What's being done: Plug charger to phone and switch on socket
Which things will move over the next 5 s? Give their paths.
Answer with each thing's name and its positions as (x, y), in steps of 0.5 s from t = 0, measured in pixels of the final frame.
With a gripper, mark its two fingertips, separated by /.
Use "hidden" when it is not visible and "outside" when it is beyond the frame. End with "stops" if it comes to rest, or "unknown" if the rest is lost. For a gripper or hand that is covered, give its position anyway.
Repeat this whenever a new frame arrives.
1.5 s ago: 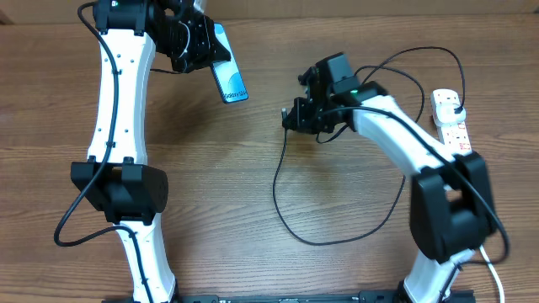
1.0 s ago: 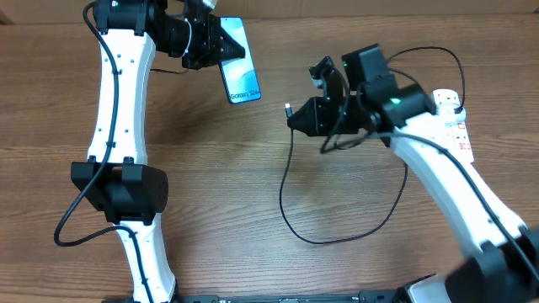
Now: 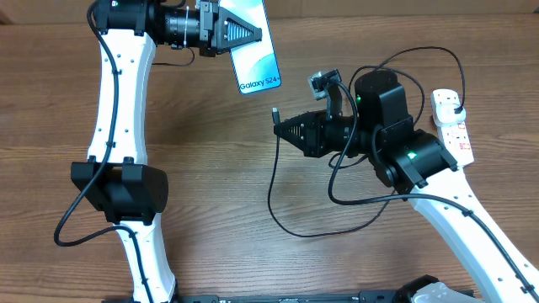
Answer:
Galaxy smartphone with blue screen: (251, 44) (254, 46) (257, 49) (259, 51) (262, 53) (264, 56) (262, 60) (260, 65) (259, 68) (258, 75) (240, 89)
black charger cable plug: (276, 118) (275, 115) (274, 112) (273, 109) (273, 110) (274, 111) (271, 116) (269, 120) (267, 123) (261, 128) (241, 138)
robot's left gripper: (260, 33)/(260, 33) (265, 36)/(265, 36) (265, 39)/(265, 38) (268, 40)/(268, 40) (272, 43)/(272, 43) (274, 45)/(274, 45) (272, 52)/(272, 52) (270, 59)/(270, 59) (270, 60)/(270, 60) (267, 64)/(267, 64) (246, 83)/(246, 83)
robot's right gripper: (277, 129)/(277, 129) (274, 123)/(274, 123) (274, 121)/(274, 121) (274, 121)/(274, 121) (274, 122)/(274, 122) (274, 122)/(274, 122) (271, 125)/(271, 125) (269, 130)/(269, 130) (269, 131)/(269, 131) (272, 127)/(277, 126) (287, 135)/(296, 135)

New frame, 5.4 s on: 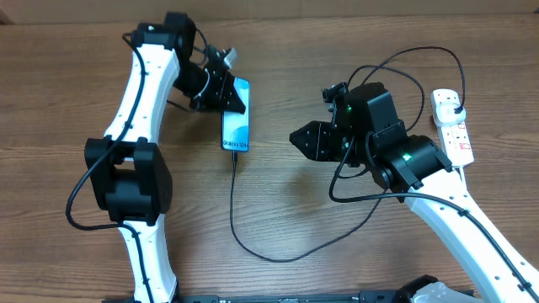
Galaxy smartphone with blue screen: (236, 114) (234, 129) (233, 143) (232, 148) (231, 149) (231, 149) (232, 150) (231, 151) (234, 155) (245, 156) (245, 156)
black charger cable plug: (235, 157) (234, 169) (233, 180) (232, 185) (231, 186) (231, 186) (232, 187) (230, 189) (237, 190) (243, 192) (243, 192)
robot's left gripper: (243, 111)/(243, 111) (239, 128)/(239, 128) (238, 140)/(238, 140) (237, 143)/(238, 143) (237, 144)/(237, 144) (236, 146)/(237, 146) (233, 147)/(239, 146) (232, 149)/(237, 148) (230, 150)/(239, 148) (230, 150)/(239, 147) (226, 146)/(236, 144)
robot's right gripper: (294, 138)/(303, 139) (297, 146)/(306, 147) (299, 151)/(309, 153) stops

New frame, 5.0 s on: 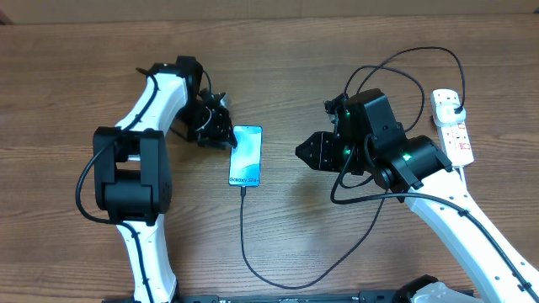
robot's left gripper: (226, 146)/(236, 144) (217, 71)/(229, 69) (200, 49)/(234, 48) (196, 49)/(236, 48) stops
robot's right gripper: (299, 152)/(309, 153) (315, 149)/(325, 151) (371, 131)/(380, 137) (448, 126)/(454, 133) (488, 119)/(490, 123) (488, 112)/(488, 113) (488, 118)/(488, 118) (485, 122)/(485, 122) (471, 124)/(471, 124) (464, 121)/(464, 121) (463, 124)/(463, 124)

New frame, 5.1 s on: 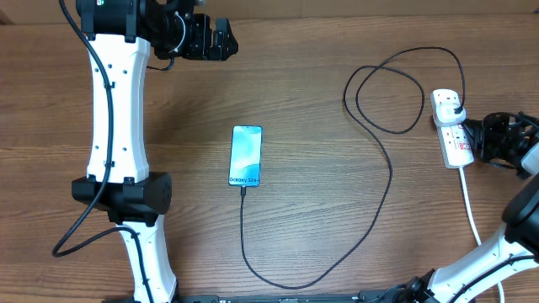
robot's right gripper: (463, 124)/(463, 124) (462, 125)/(462, 125) (462, 125)/(462, 125) (462, 127)/(462, 127) (461, 126)/(461, 126) (459, 126)/(459, 126) (485, 136)/(485, 136) (478, 100)/(478, 100) (401, 129)/(408, 131) (382, 142)/(418, 151) (385, 130)/(423, 136)

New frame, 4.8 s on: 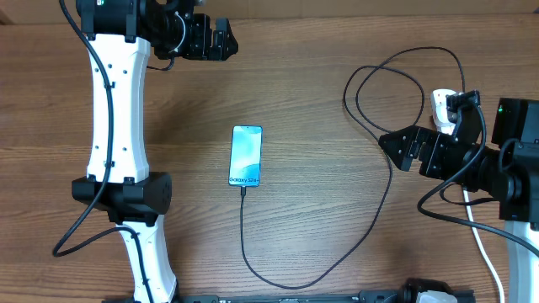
robot's right gripper: (383, 141)/(419, 150) (381, 124)/(426, 121) (386, 147)/(432, 141) (375, 168)/(419, 158) (373, 172)/(416, 163) (372, 172)/(415, 163) (370, 174)/(412, 167) stops

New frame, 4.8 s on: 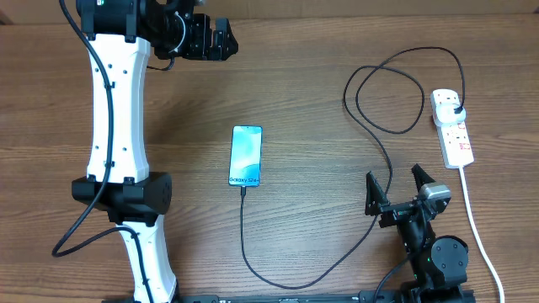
robot's left gripper: (195, 49)/(235, 48) (185, 66)/(230, 67) (192, 124)/(239, 133) (176, 160)/(224, 174) (167, 145)/(216, 162) (176, 159)/(221, 176) (179, 170)/(222, 191) stops

